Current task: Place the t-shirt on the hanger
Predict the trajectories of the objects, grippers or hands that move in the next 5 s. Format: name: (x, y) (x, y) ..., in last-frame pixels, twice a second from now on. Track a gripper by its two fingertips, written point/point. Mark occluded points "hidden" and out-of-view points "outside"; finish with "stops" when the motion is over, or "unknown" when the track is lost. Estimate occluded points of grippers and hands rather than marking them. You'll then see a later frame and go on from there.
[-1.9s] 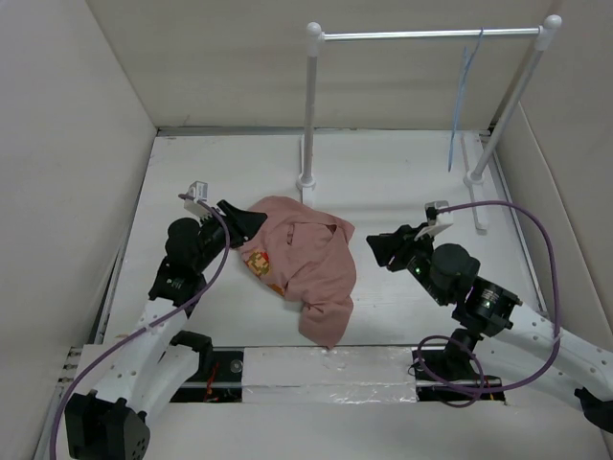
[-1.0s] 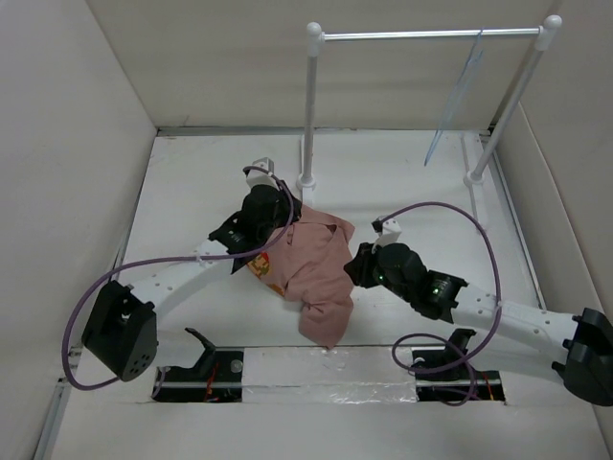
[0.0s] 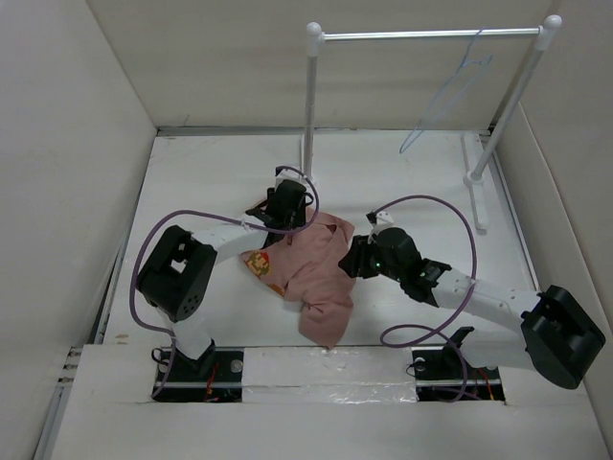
blue wire hanger: (452, 91) (461, 94) (450, 93) (452, 92) (452, 93) (453, 94) (459, 96) (453, 96) (461, 96) (463, 90) (454, 113)
robot's left gripper: (284, 214)/(299, 214) (291, 214)/(294, 215) (284, 205)/(287, 205) (290, 208)/(293, 208) (294, 210)/(297, 210) (297, 212)/(300, 212) (298, 218)/(301, 218) stops
robot's right gripper: (338, 263)/(348, 261) (340, 262)/(343, 262) (346, 254)/(346, 254) (341, 235)/(341, 235) (384, 145)/(395, 146) (473, 88)/(490, 98) (454, 82)/(472, 90) (445, 94)/(460, 101) (459, 94)/(459, 94) (459, 89)/(459, 89) (448, 113)/(448, 113)

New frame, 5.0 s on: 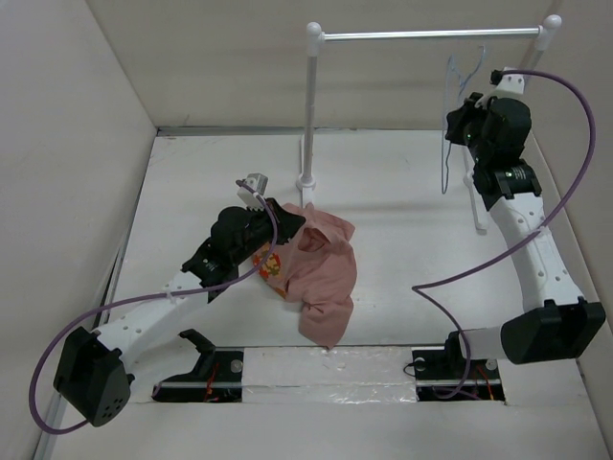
pink t-shirt: (309, 264) (309, 262) (306, 257) (306, 258) (301, 251) (291, 240) (288, 235) (278, 225) (290, 233) stops
blue wire hanger: (454, 112) (393, 201) (377, 259) (349, 248) (319, 232) (296, 225) (284, 209) (266, 194) (290, 201) (293, 205) (291, 206)
robot's left gripper: (302, 217)/(304, 218) (302, 202)/(304, 201) (296, 181)/(299, 181) (297, 184)/(300, 184) (292, 186)/(295, 186) (259, 169)/(262, 169) (273, 172)/(275, 172) (266, 185)/(269, 186) (245, 192)/(261, 192) (275, 181)/(288, 181) (272, 190)/(276, 190)
robot's right gripper: (448, 113)/(448, 113) (392, 191)/(392, 191) (383, 261)/(383, 261) (355, 251)/(355, 251) (325, 238)/(325, 238) (307, 234)/(307, 234) (294, 220)/(294, 220) (276, 202)/(276, 202) (303, 216)/(303, 216) (301, 222)/(301, 222) (296, 222)/(296, 222)

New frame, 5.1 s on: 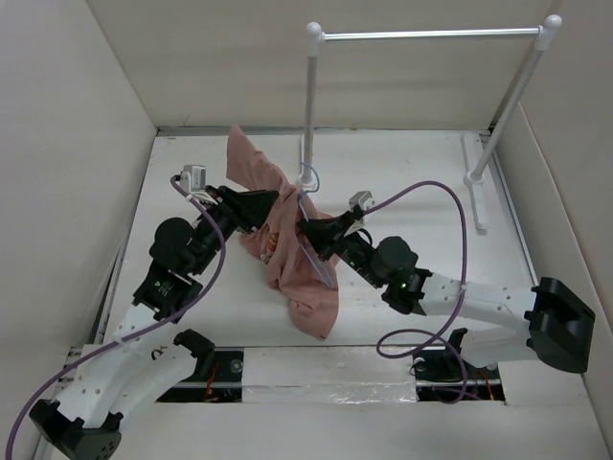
pink t-shirt: (287, 234) (290, 240) (290, 240) (292, 241) (293, 240) (292, 238) (292, 238) (289, 235) (280, 224) (272, 220) (271, 220)
blue wire hanger: (291, 206) (289, 207) (285, 206) (278, 203) (274, 203) (271, 199) (270, 199) (266, 193) (254, 178) (247, 178) (244, 179)
robot's left gripper: (267, 190)/(277, 190) (277, 186)/(294, 182) (288, 185)/(295, 182) (282, 188)/(284, 187) (276, 189)/(278, 188) (273, 186)/(275, 184) (272, 185)/(274, 184) (265, 180)/(267, 178) (256, 158)/(258, 157) (250, 162)/(252, 160) (248, 166)/(250, 164)
robot's right gripper: (297, 221)/(297, 221) (295, 226)/(295, 226) (286, 224)/(286, 224) (281, 228)/(282, 227) (313, 249)/(313, 249) (316, 277)/(324, 272) (302, 262)/(314, 257) (308, 267)/(308, 267) (318, 305)/(318, 305) (304, 260)/(320, 254) (305, 266)/(305, 266)

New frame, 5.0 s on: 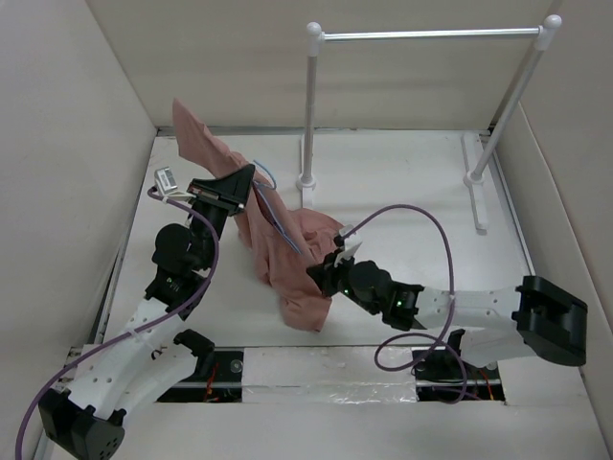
pink t-shirt: (271, 220) (272, 218) (272, 219) (281, 236) (287, 251) (291, 280) stops
blue wire hanger: (244, 179) (246, 175) (243, 168) (253, 196) (259, 222) (271, 236) (271, 235) (273, 234) (273, 235) (276, 236) (279, 245)
robot's left gripper: (248, 164)/(250, 163) (252, 150)/(255, 149) (247, 141)/(249, 139) (262, 178)/(264, 177) (261, 207)/(263, 206) (274, 223)/(275, 222) (276, 227)/(277, 226) (278, 228)/(279, 228) (278, 230)/(279, 229) (281, 230)/(282, 229) (284, 238)/(285, 237)
robot's right gripper: (306, 269)/(306, 269) (313, 300)/(313, 300) (310, 318)/(310, 318) (299, 303)/(299, 303) (291, 306)/(291, 306) (294, 329)/(306, 315) (287, 278)/(298, 268) (283, 281)/(294, 274) (290, 272)/(290, 272) (284, 246)/(284, 246) (281, 254)/(281, 254)

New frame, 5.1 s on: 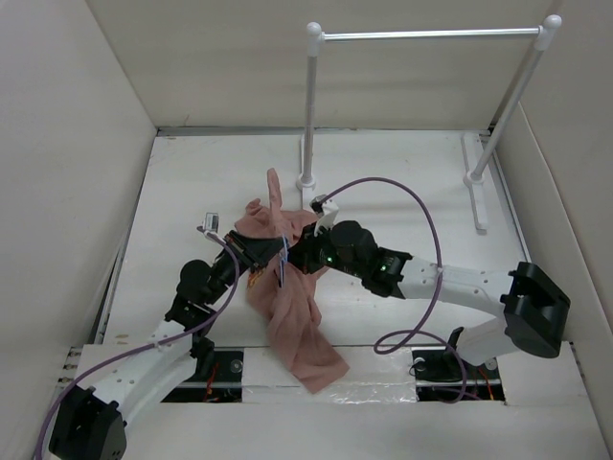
blue wire hanger: (280, 246) (271, 241) (271, 242) (273, 243) (274, 243) (278, 242) (287, 241) (292, 245) (293, 247) stops
robot's left gripper: (284, 238)/(285, 237) (276, 231)/(277, 230) (275, 231)/(276, 230) (277, 234)/(278, 232) (278, 235)/(278, 233) (279, 231)/(281, 228) (260, 217)/(268, 212) (238, 185)/(253, 173) (247, 180)/(260, 171) (251, 176)/(256, 173) (248, 169)/(257, 163)
robot's right gripper: (282, 254)/(282, 254) (284, 259)/(284, 259) (276, 263)/(282, 260) (280, 256)/(280, 256) (276, 268)/(282, 265) (286, 263)/(286, 263) (293, 262)/(293, 262) (296, 267)/(296, 267) (299, 270)/(299, 270) stops

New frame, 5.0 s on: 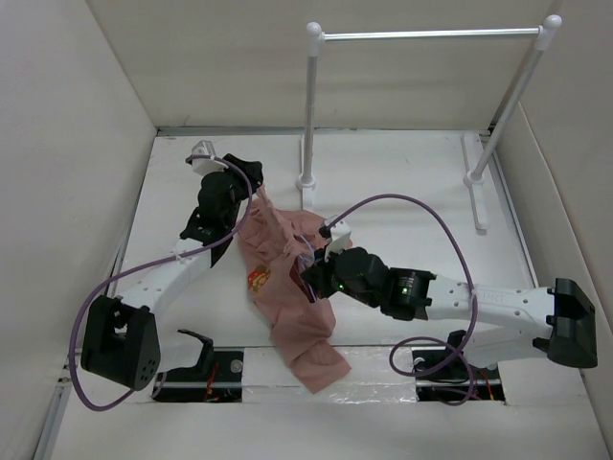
pink t-shirt: (295, 281) (295, 281) (295, 280) (296, 275) (294, 262) (306, 218) (351, 223) (398, 200) (433, 169) (446, 162) (443, 156)
blue wire hanger: (296, 249) (298, 250) (298, 250) (298, 248) (295, 230) (317, 186) (385, 178) (454, 141) (494, 113) (497, 109) (491, 103)
robot's left gripper: (248, 169)/(257, 163) (250, 173)/(256, 169) (251, 173)/(253, 172) (240, 134)/(242, 132) (217, 118)/(220, 116) (225, 118)/(227, 116) (231, 177)/(236, 175) (238, 205)/(247, 207) (244, 222)/(256, 225) stops
robot's right gripper: (301, 273)/(301, 273) (303, 274)/(303, 274) (303, 274)/(303, 274) (309, 280)/(309, 280) (317, 264)/(317, 264) (334, 182)/(334, 182) (424, 162)/(424, 162) (470, 118)/(470, 118) (494, 85)/(494, 85) (502, 77)/(502, 77) (492, 82)/(492, 82)

